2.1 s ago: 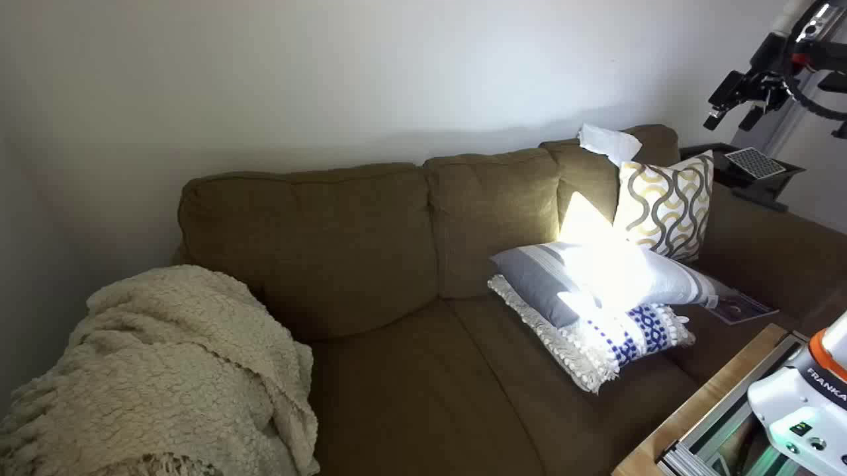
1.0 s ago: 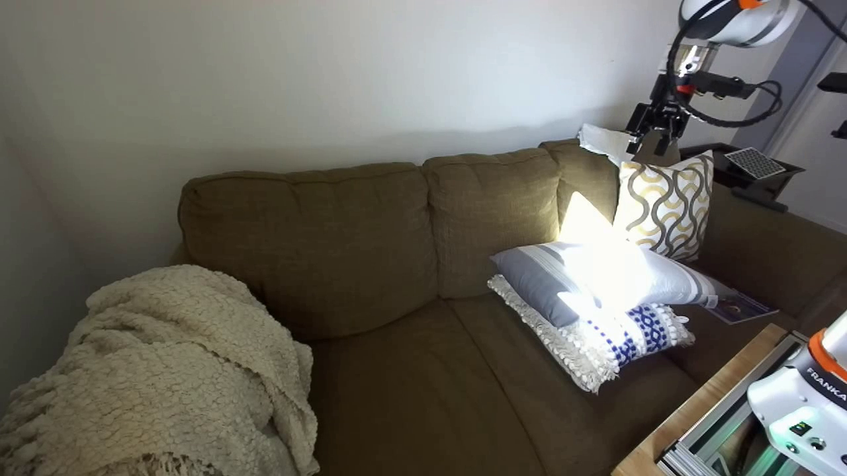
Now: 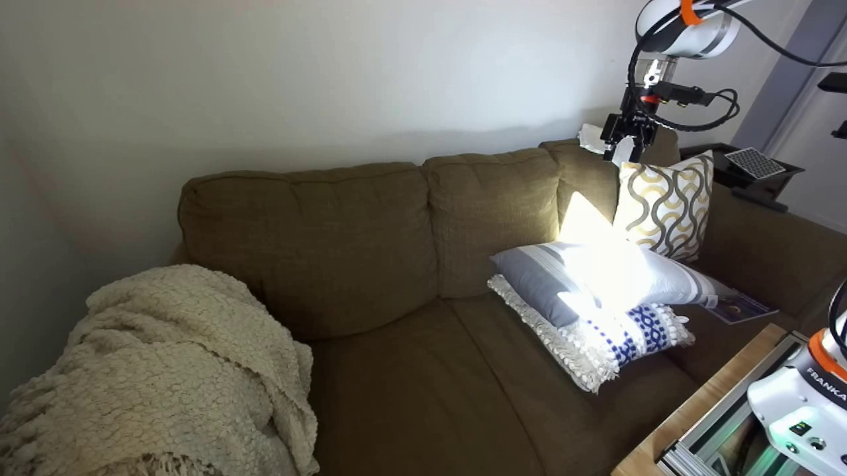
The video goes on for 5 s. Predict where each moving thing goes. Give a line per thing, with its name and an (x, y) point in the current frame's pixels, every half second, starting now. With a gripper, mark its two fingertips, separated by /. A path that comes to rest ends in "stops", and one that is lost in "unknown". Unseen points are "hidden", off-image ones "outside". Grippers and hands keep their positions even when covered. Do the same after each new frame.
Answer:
gripper: (633, 163)/(609, 162) (633, 163)/(609, 162) (633, 163)/(609, 162) (633, 163)/(609, 162) (607, 193)/(585, 203) (580, 231)/(559, 249) (575, 236)/(554, 255) (553, 257)/(534, 280) (544, 271)/(527, 296) (542, 280)/(535, 292) (540, 264)/(539, 266)

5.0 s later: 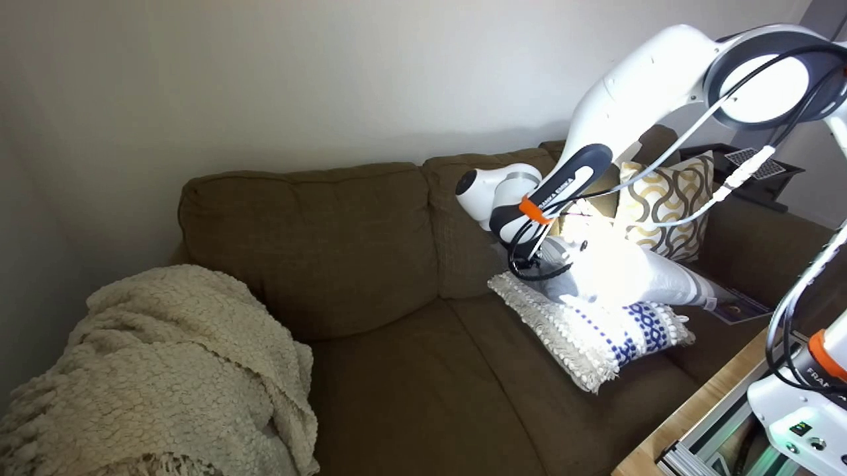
grey striped pillow: (610, 272) (604, 256) (564, 247) (504, 249) (461, 258) (427, 280) (417, 288) (373, 340) stops
gripper: (540, 264)/(539, 266) (542, 210)/(541, 212) (497, 189)/(496, 192) (440, 193)/(438, 195) (402, 204)/(400, 207) (375, 211)/(373, 214) (378, 193)/(371, 200) (405, 156)/(384, 174) (456, 147)/(434, 166) (508, 153)/(487, 175) (518, 158)/(496, 178)

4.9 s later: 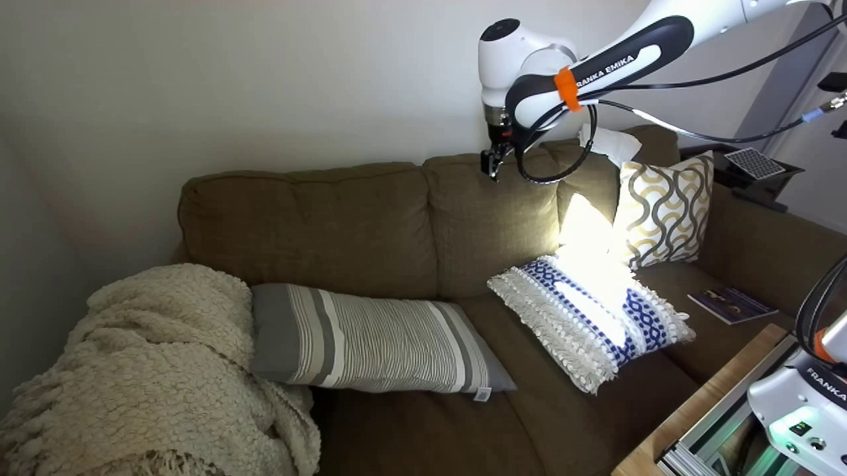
gripper: (518, 158)/(496, 178) (539, 156)/(515, 175) (608, 156)/(580, 169) (652, 171)/(621, 177) (656, 172)/(626, 171) (639, 164)/(614, 157) (649, 158)/(623, 153) (650, 173)/(624, 169) (644, 179)/(627, 176) (647, 175)/(643, 174) (649, 164)/(646, 164)

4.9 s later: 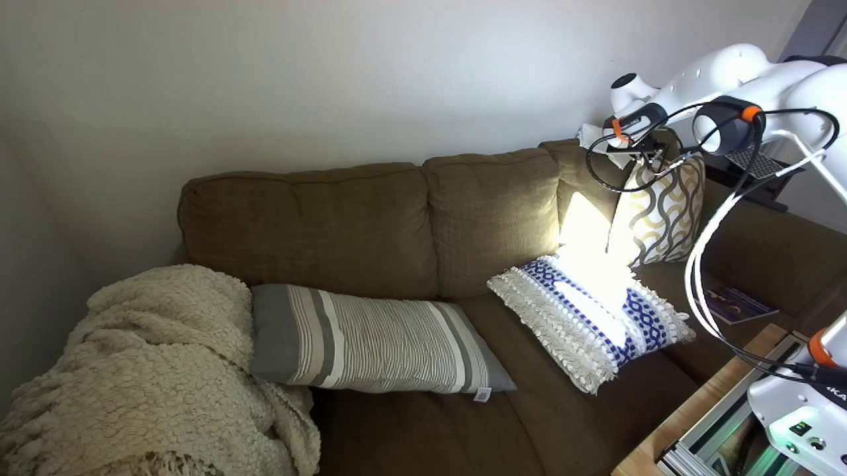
white pillow with yellow and grey waves: (656, 210) (645, 204) (642, 197) (632, 196) (620, 200) (608, 205) (596, 211) (586, 215) stops
gripper: (650, 166)/(647, 166) (646, 154)/(643, 155) (648, 140)/(645, 142) (666, 116)/(663, 118) (645, 122)/(642, 124) (614, 143)/(613, 145) (578, 168)/(577, 171) (569, 174)/(568, 175) (562, 166)/(556, 172) (563, 139)/(544, 145) (575, 151)/(551, 156)

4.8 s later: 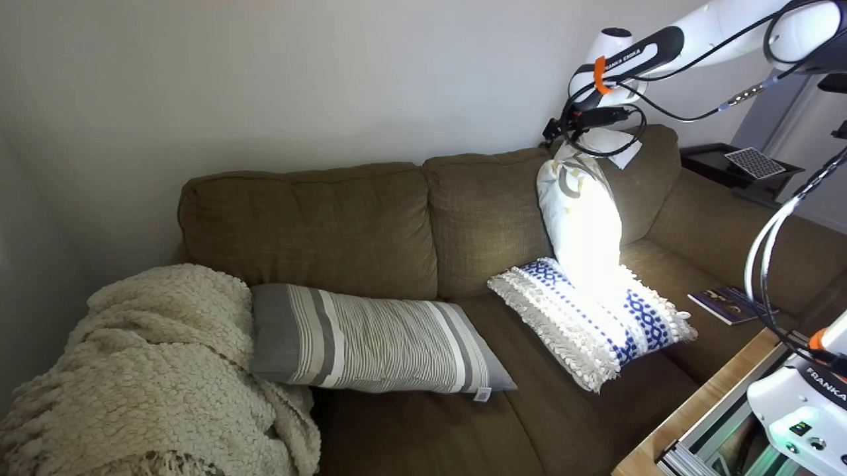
white pillow with yellow and grey waves: (581, 217) (582, 218) (587, 218) (591, 219) (593, 217) (595, 214) (597, 210) (600, 207) (607, 205) (615, 204) (629, 201)
gripper: (571, 143)/(548, 148) (582, 156)/(556, 161) (594, 162)/(575, 167) (594, 157)/(590, 159) (593, 151)/(593, 152) (600, 144)/(599, 144) (612, 135)/(612, 136) (617, 131)/(617, 131) (630, 127)/(630, 127) (643, 128)/(643, 128) (655, 121)/(654, 121)

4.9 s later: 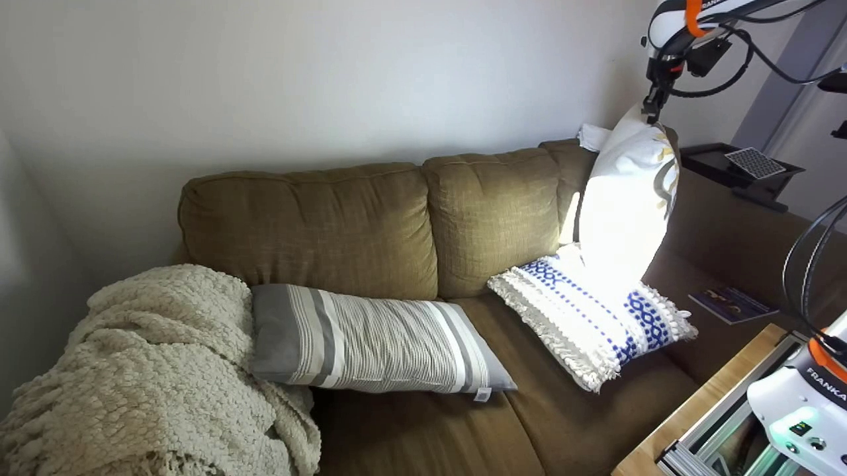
white pillow with yellow and grey waves: (627, 202) (638, 196) (626, 208) (611, 222) (597, 235) (588, 240) (580, 244) (573, 247) stops
gripper: (653, 122)/(653, 123) (661, 116)/(661, 116) (649, 132)/(649, 132) (604, 162)/(604, 163) (576, 191)/(576, 191) (584, 204)/(584, 204) (565, 197)/(564, 203) (561, 176)/(551, 179) (591, 168)/(574, 171) (600, 177)/(580, 178) (611, 194)/(591, 194)

